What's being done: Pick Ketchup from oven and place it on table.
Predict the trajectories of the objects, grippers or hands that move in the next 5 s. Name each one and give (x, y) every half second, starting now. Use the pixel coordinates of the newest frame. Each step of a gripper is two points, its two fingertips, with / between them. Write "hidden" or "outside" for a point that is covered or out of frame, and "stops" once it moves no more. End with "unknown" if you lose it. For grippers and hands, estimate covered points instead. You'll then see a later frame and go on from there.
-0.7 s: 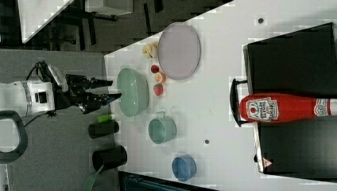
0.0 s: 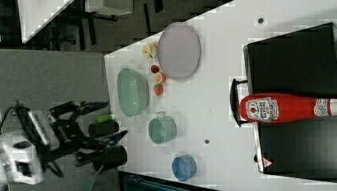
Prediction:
red ketchup bottle: (287, 108) (287, 108) (288, 108) (289, 109) (277, 105) (198, 82) (146, 67) (179, 83) (212, 98) stops
black robot gripper: (109, 103)/(127, 131) (194, 96)/(208, 131) (247, 93)/(258, 129) (253, 96)/(261, 125) (247, 96)/(253, 118) (180, 79)/(190, 98) (137, 70)/(149, 85) (169, 84)/(179, 99) (200, 98)/(209, 112) (169, 87)/(180, 105) (139, 78)/(153, 99)

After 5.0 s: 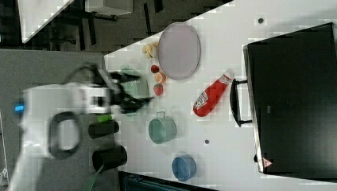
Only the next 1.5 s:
black robot gripper: (140, 78)/(154, 98) (127, 86)/(139, 109) (115, 94)/(126, 119) (123, 92)/(132, 117)

